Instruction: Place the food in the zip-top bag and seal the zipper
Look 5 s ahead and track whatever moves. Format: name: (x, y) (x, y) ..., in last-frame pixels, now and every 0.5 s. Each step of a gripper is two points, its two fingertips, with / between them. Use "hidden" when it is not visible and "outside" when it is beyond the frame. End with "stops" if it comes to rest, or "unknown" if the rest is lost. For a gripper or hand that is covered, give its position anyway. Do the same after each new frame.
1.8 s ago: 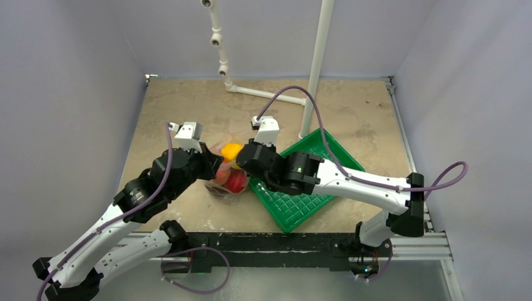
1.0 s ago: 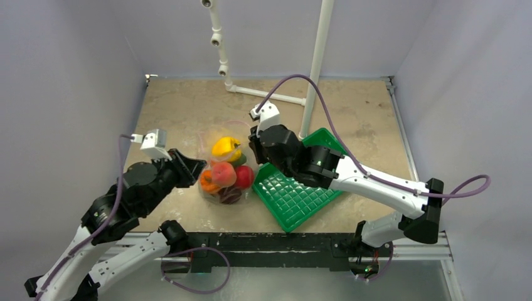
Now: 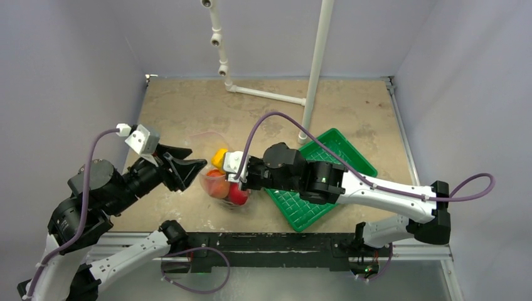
clear zip-top bag of toy food: (223, 173) (224, 193) (224, 204) (237, 222) (238, 221) (238, 220) (236, 219) (236, 217) (234, 211) stops
robot's left gripper: (194, 151)/(205, 160) (214, 157)/(221, 172) (233, 173)/(235, 192) (240, 183)/(241, 202) (247, 189)/(248, 203) (241, 188)/(243, 201) (240, 186)/(242, 199) (238, 187)/(241, 199) (237, 186)/(240, 197) (236, 187)/(238, 194) (236, 189)/(236, 189)
robot's right gripper: (229, 173)/(229, 172) (227, 183)/(227, 183) (229, 193)/(229, 193) (238, 195)/(238, 194) (243, 194)/(243, 194) (244, 191)/(244, 191) (239, 191)/(239, 191) (239, 189)/(239, 189) (241, 185)/(241, 185) stops

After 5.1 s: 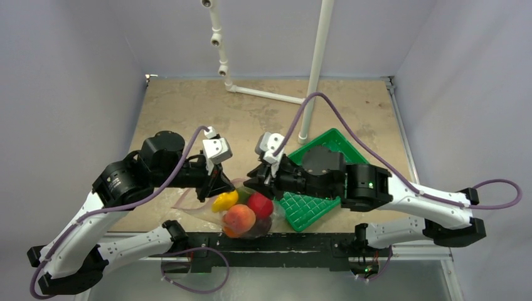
robot's left gripper: (235, 189)/(235, 189) (232, 191)/(232, 191) (231, 193)/(231, 193) (230, 195)/(230, 195) (228, 197)/(228, 197) (234, 195)/(235, 205) (241, 191)/(242, 203) (245, 195)/(245, 202) (244, 201)/(244, 203) stops
robot's right gripper: (243, 183)/(246, 176) (257, 192)/(260, 179) (250, 197)/(252, 184) (240, 200)/(242, 189) (235, 197)/(235, 197) (233, 202)/(233, 202) (235, 204)/(235, 204) stops

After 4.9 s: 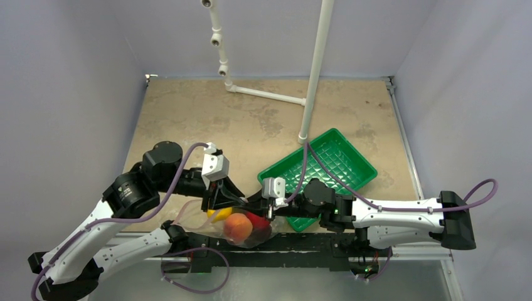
clear zip-top bag of toy food: (235, 220) (236, 220) (245, 224) (244, 222) (234, 218) (225, 216) (220, 216) (216, 222) (211, 224) (207, 224) (209, 216)
robot's right gripper: (234, 207)/(234, 207) (237, 206)/(237, 206) (245, 203)/(245, 203) (249, 210)/(251, 199) (248, 221)/(250, 205) (240, 230)/(243, 212) (233, 229)/(238, 211) (228, 231)/(237, 205) (219, 229)/(228, 206) (224, 214)/(224, 213) (234, 218)/(244, 195)

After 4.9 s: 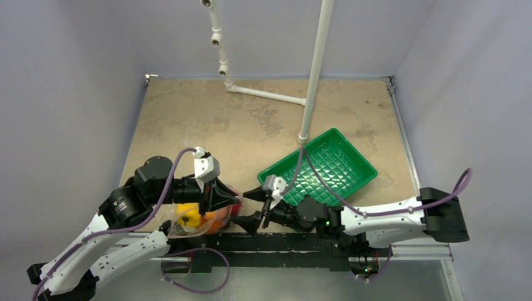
clear zip-top bag of toy food: (207, 215) (219, 220) (220, 220) (228, 220) (260, 215) (263, 218) (247, 215) (243, 217) (241, 220) (240, 224) (244, 225)
robot's left gripper: (239, 199)/(240, 200) (239, 203)/(239, 204) (239, 205)/(239, 206) (238, 200)/(238, 201) (234, 187)/(235, 188) (236, 189)/(236, 190) (237, 192)/(238, 193) (238, 194)/(238, 195) (237, 202)/(237, 203) stops
robot's right gripper: (232, 218)/(241, 196) (235, 217)/(244, 191) (227, 209)/(229, 203) (229, 197)/(229, 197) (241, 186)/(241, 186) (243, 192)/(245, 188) (244, 201)/(258, 174) (237, 208)/(248, 176) (233, 217)/(236, 184) (225, 219)/(225, 212) (228, 206)/(228, 206)

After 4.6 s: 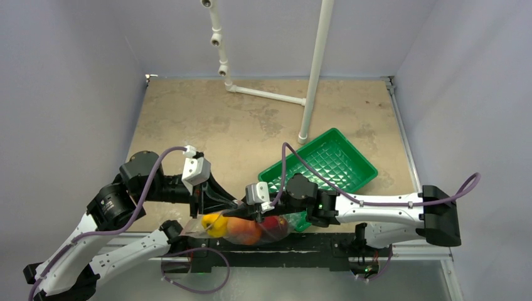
clear zip-top bag of toy food: (240, 225) (245, 225) (250, 225) (254, 224) (256, 223) (256, 224) (251, 225) stops
robot's left gripper: (238, 204)/(238, 205) (238, 200)/(238, 202) (240, 197)/(240, 198) (243, 199)/(243, 201) (245, 200)/(245, 201) (244, 200)/(244, 201) (243, 197)/(243, 198) (241, 193)/(241, 200) (236, 193)/(237, 202) (239, 193)/(240, 202) (241, 197)/(241, 198)
robot's right gripper: (224, 216)/(224, 216) (233, 202)/(233, 202) (240, 200)/(240, 200) (234, 194)/(234, 194) (237, 191)/(237, 191) (235, 191)/(235, 191) (230, 197)/(230, 197) (226, 202)/(226, 202) stops

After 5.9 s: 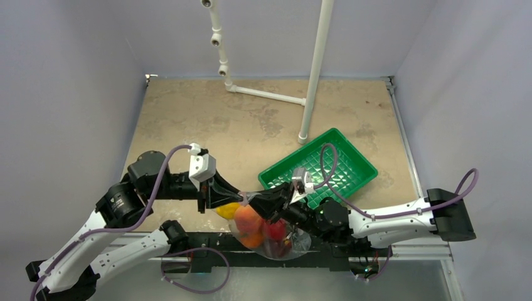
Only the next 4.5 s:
clear zip-top bag of toy food: (263, 226) (255, 225) (256, 226) (253, 226) (251, 225) (250, 226) (249, 228) (252, 224) stops
robot's left gripper: (242, 197)/(242, 198) (235, 199)/(235, 200) (237, 201)/(237, 202) (238, 203)/(238, 204) (235, 207)/(235, 208) (234, 208)/(234, 209) (233, 208)/(233, 209) (236, 198)/(236, 199) (236, 188)/(237, 189) (236, 199)/(237, 200)
robot's right gripper: (243, 195)/(243, 195) (235, 208)/(240, 195) (240, 218)/(243, 199) (239, 213)/(243, 192) (238, 213)/(242, 193) (233, 212)/(233, 205) (233, 207)/(233, 207) (236, 194)/(236, 194) (238, 181)/(238, 181) (252, 160)/(252, 160)

